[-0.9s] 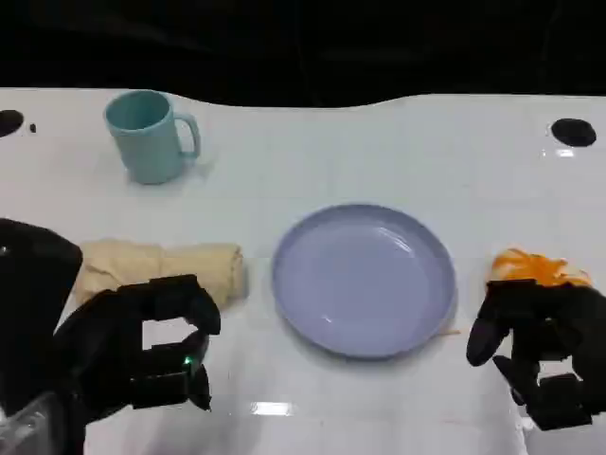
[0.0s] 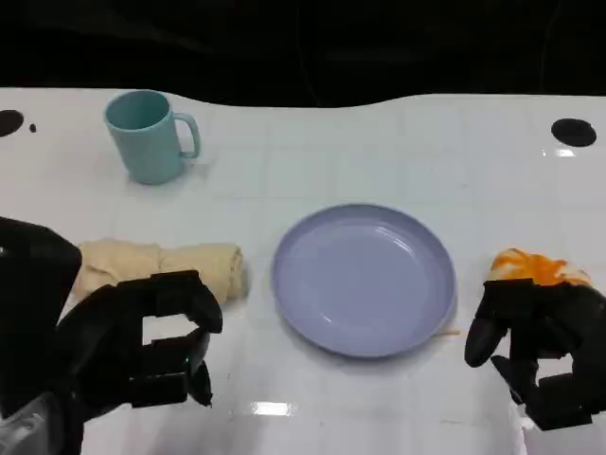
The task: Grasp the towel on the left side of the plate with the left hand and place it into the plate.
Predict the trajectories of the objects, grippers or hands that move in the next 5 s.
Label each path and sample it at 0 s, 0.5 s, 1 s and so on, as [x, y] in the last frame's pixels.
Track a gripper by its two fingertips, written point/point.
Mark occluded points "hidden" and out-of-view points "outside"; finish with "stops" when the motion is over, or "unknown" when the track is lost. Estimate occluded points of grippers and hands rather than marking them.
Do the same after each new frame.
rolled beige towel: [157, 275] [157, 275] [157, 275] [157, 275] [157, 275] [156, 277] [158, 277] [182, 256] [253, 222] [320, 220] [347, 255]
left black robot gripper: [204, 330]/[218, 331] [206, 322]/[225, 264] [192, 300]/[215, 217] [178, 289]/[203, 212] [167, 296]/[190, 237] [161, 298]/[180, 250] [169, 298]/[187, 252] [194, 284]/[208, 231] [266, 252]/[280, 197] [332, 251]/[346, 196] [358, 278]/[380, 214]
right black robot gripper: [492, 357]/[472, 365] [489, 358]/[468, 366] [488, 361]/[467, 369] [487, 364]/[467, 372] [485, 365]/[465, 373] [486, 365]/[466, 374] [486, 367]/[466, 375] [486, 367]/[464, 375] [484, 368]/[463, 375] [481, 369]/[460, 377] [479, 370]/[458, 378]

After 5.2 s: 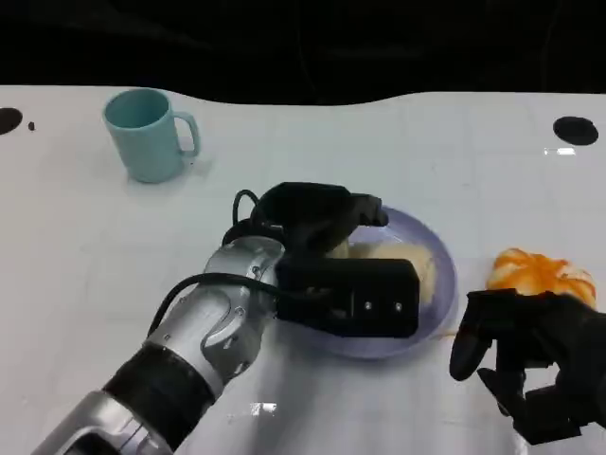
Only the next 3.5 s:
left black robot gripper: [358, 291]/[386, 220] [367, 281]/[396, 198] [330, 272]/[362, 186] [287, 296]/[327, 221] [245, 327]/[278, 297] [205, 332]/[231, 346] [196, 326]/[214, 331] [189, 321]/[201, 319]

